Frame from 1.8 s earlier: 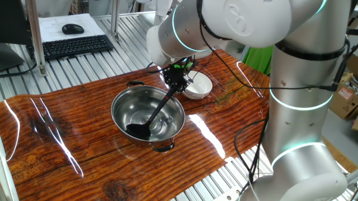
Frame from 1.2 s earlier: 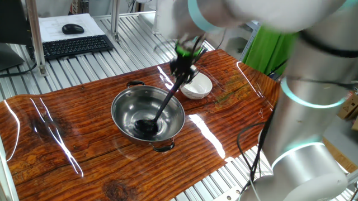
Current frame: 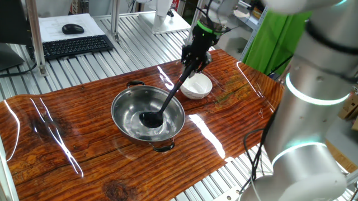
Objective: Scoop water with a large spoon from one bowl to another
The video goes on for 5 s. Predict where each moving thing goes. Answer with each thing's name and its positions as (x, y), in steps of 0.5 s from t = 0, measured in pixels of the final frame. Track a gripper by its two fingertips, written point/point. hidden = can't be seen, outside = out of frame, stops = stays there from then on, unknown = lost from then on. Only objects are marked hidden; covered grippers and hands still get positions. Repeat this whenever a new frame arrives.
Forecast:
black ladle: (168, 98) (162, 106) (157, 113) stops
gripper: (184, 74)/(188, 76) (181, 76)/(186, 80) (177, 77)/(189, 84) (177, 76)/(189, 83) (176, 76)/(188, 82) (175, 78)/(187, 85) (173, 81)/(186, 88) (174, 84)/(186, 90) (174, 87)/(186, 94) (173, 89)/(183, 96) (172, 90)/(183, 97)

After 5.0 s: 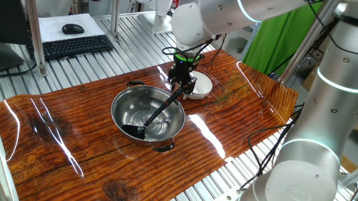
gripper: (173, 90)/(184, 97) (172, 91)/(183, 98) (173, 91)/(183, 98) (172, 92)/(183, 99) (172, 93)/(183, 100) (173, 94)/(182, 100) (176, 96)/(179, 98) (178, 93)/(182, 95) (179, 91)/(183, 94) (180, 90)/(184, 92) (180, 88)/(184, 90)

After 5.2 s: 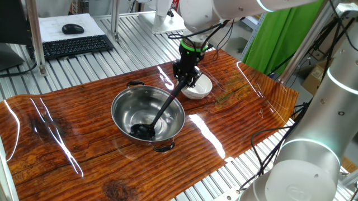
black ladle: (160, 110) (161, 109) (161, 107) (162, 106) (163, 104) (163, 104) (163, 102) (164, 101) (164, 100) (165, 98) (166, 91)
gripper: (180, 87)/(183, 89) (180, 85)/(183, 87) (180, 83)/(184, 85) (181, 80)/(185, 82) (181, 77)/(185, 79) (181, 76)/(185, 78) (182, 75)/(186, 77) (181, 73)/(185, 75) (181, 72)/(185, 74) (182, 70)/(186, 72) (183, 64)/(187, 66)

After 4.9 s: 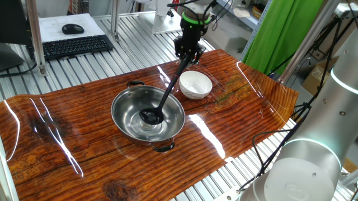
black ladle: (166, 92) (169, 88) (172, 84) (174, 81) (176, 79) (175, 77) (174, 77) (174, 76) (173, 75) (175, 72) (178, 68)
gripper: (182, 65)/(186, 67) (184, 60)/(188, 62) (187, 57)/(191, 59) (188, 54)/(193, 56) (190, 52)/(194, 54) (190, 52)/(194, 54) (190, 53)/(194, 55) (190, 52)/(194, 55) (190, 52)/(194, 54) (191, 52)/(194, 54) (193, 45)/(197, 47)

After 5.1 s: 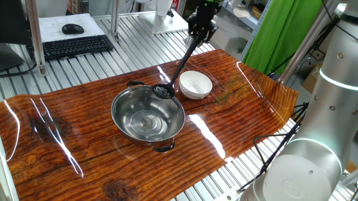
black ladle: (178, 67) (183, 64) (187, 61) (190, 58) (194, 56) (198, 55) (198, 54) (197, 54) (199, 54) (201, 54) (204, 52)
gripper: (194, 44)/(198, 46) (199, 40)/(203, 42) (201, 38)/(205, 40) (204, 36)/(208, 38) (206, 35)/(210, 36) (210, 33)/(214, 35) (210, 34)/(214, 36) (210, 34)/(214, 35) (210, 34)/(214, 36) (212, 33)/(216, 35) (214, 31)/(218, 32)

